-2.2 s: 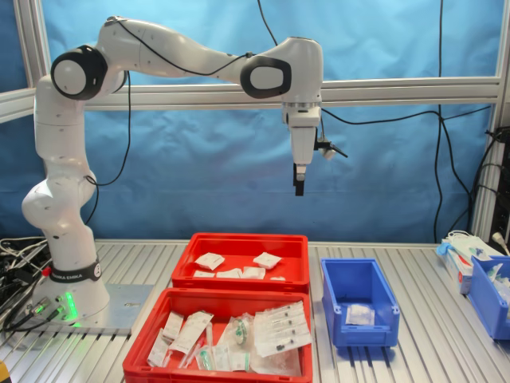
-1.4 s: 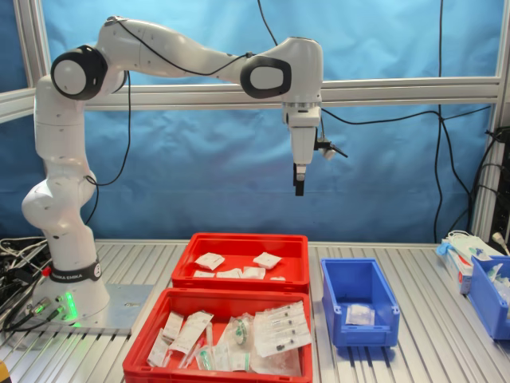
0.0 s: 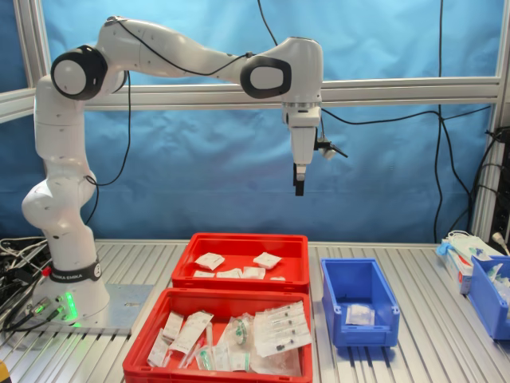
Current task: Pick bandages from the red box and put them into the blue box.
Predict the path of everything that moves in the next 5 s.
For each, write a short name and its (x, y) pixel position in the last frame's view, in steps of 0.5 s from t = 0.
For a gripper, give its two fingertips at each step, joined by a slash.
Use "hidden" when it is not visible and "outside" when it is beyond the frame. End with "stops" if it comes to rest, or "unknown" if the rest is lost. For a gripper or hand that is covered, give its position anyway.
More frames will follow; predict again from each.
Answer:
robot gripper with black fingers: (300, 195)/(296, 185) (300, 198)/(297, 188) (299, 208)/(295, 198) (296, 231)/(290, 219) (288, 235)/(279, 223) (284, 251)/(274, 239) (280, 262)/(270, 250) (277, 263)/(265, 252) (273, 264)/(261, 253) stops

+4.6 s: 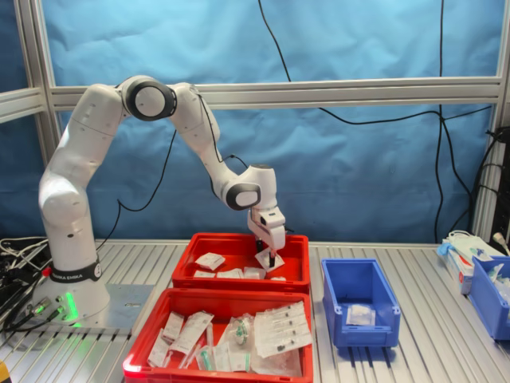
white bandage packet: (269, 259) (268, 257) (269, 256) (270, 256) (274, 248) (293, 226) (313, 204) (331, 205) (345, 219) (348, 222) (354, 284)
robot gripper with black fingers: (272, 266)/(260, 255) (273, 266)/(263, 256) (272, 263)/(269, 260) (272, 263)/(270, 261) (276, 255)/(274, 253) (295, 234)/(293, 232) (314, 213)/(313, 211) (332, 215)/(331, 213) (345, 230)/(345, 227) (349, 232)/(348, 229) (352, 232)/(348, 226)

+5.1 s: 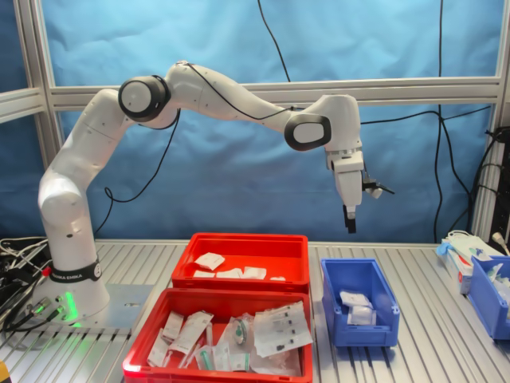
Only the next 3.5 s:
robot gripper with black fingers: (352, 232)/(348, 226) (353, 233)/(347, 223) (331, 217)/(327, 206) (306, 203)/(304, 192) (295, 203)/(295, 192) (293, 206)/(295, 194) (293, 201)/(294, 190) (292, 197)/(294, 185)

